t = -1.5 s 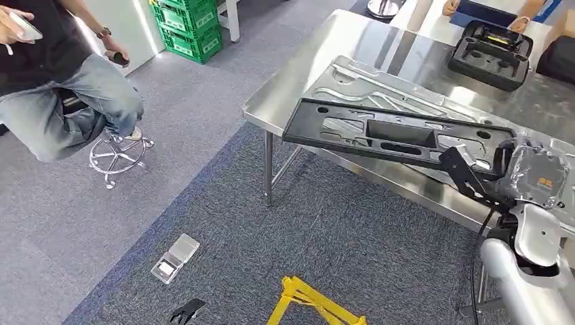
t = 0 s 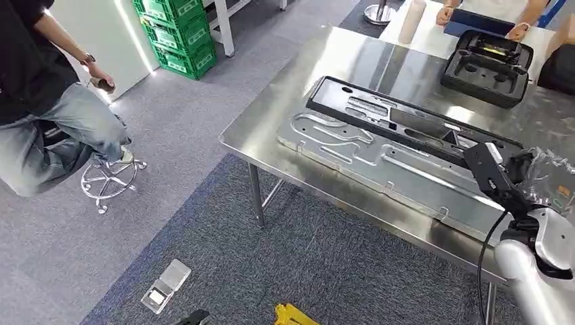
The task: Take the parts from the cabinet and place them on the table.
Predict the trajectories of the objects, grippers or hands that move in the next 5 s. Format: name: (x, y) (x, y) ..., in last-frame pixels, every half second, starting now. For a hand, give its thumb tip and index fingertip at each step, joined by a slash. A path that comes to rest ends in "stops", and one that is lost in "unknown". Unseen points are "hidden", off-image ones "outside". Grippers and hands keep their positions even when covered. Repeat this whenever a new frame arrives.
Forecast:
black plastic license plate holder: (414, 126) (416, 135) (419, 145) (416, 165) (405, 161) (395, 152) (372, 150) (365, 148) (369, 132) (369, 116) (369, 101)
right robot hand: (510, 164)/(532, 151) (512, 170)/(533, 155) (513, 176)/(533, 160) (516, 192)/(532, 159) (513, 192)/(532, 154) (511, 190)/(533, 149) (509, 183)/(531, 145) (508, 179)/(530, 142) (508, 177)/(529, 141) (509, 176)/(526, 140) (509, 175)/(524, 139)
left hand of person in black shirt: outside outside outside outside outside outside outside (5, 50)/(3, 65) (9, 51)/(8, 66) (14, 53)/(17, 68) (19, 54)/(26, 69)
right hand of person in black shirt: (102, 83)/(111, 91) (97, 85)/(107, 93) (93, 88)/(102, 95) (91, 91)/(100, 98) (92, 93)/(102, 100) (94, 93)/(104, 99) (98, 87)/(109, 92) (108, 76)/(118, 82) (118, 67)/(128, 72) (125, 60)/(135, 66) (133, 54)/(143, 59)
left hand of person in white shirt: (450, 13)/(447, 21) (457, 19)/(454, 27) (464, 25)/(461, 33) (470, 29)/(467, 37) (466, 33)/(463, 41) (463, 33)/(459, 41) (456, 21)/(453, 29) (456, 14)/(453, 22) outside outside outside
right hand of person in white shirt: (512, 31)/(507, 37) (520, 40)/(515, 46) (528, 48)/(523, 55) (535, 56)/(530, 62) (531, 58)/(526, 64) (528, 57)/(522, 63) (519, 42)/(514, 48) (517, 35)/(512, 41) (517, 28)/(512, 34) (513, 19)/(508, 25) (508, 11)/(504, 16)

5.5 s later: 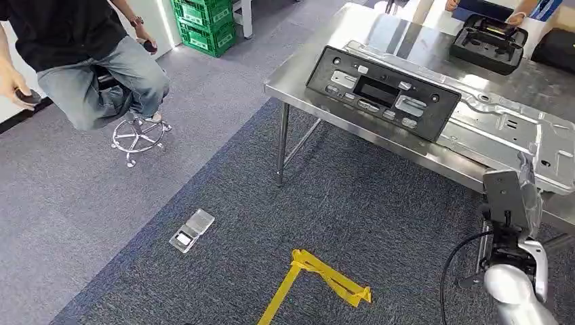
black plastic license plate holder: (383, 93) (377, 89) (367, 85) (339, 80) (310, 75) (264, 79) (214, 85) (164, 91) (118, 104) (71, 128) (41, 150)
right robot hand: (505, 186)/(522, 154) (503, 260)/(519, 234) (501, 320)/(516, 298) outside outside outside outside outside outside outside outside
right hand of person in black shirt: (146, 43)/(155, 48) (141, 47)/(150, 52) (131, 51)/(140, 57) (97, 60)/(107, 66) (63, 69)/(74, 76) outside outside outside outside outside outside
left hand of person in white shirt: (456, 2)/(453, 8) outside outside outside outside outside outside outside outside (72, 7)/(74, 14) outside
right hand of person in white shirt: (511, 18)/(507, 23) (504, 12)/(499, 17) (498, 7)/(493, 13) outside outside outside outside outside outside outside outside

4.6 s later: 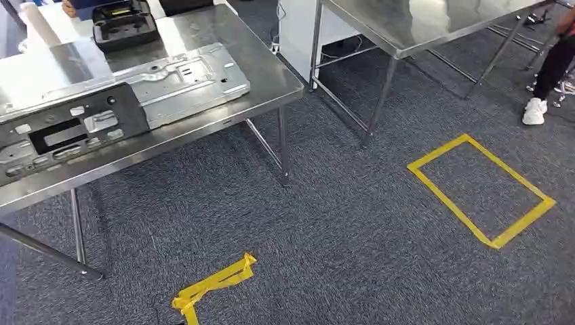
black plastic license plate holder: (61, 134) (36, 154) (11, 175) hidden hidden hidden hidden hidden hidden hidden hidden

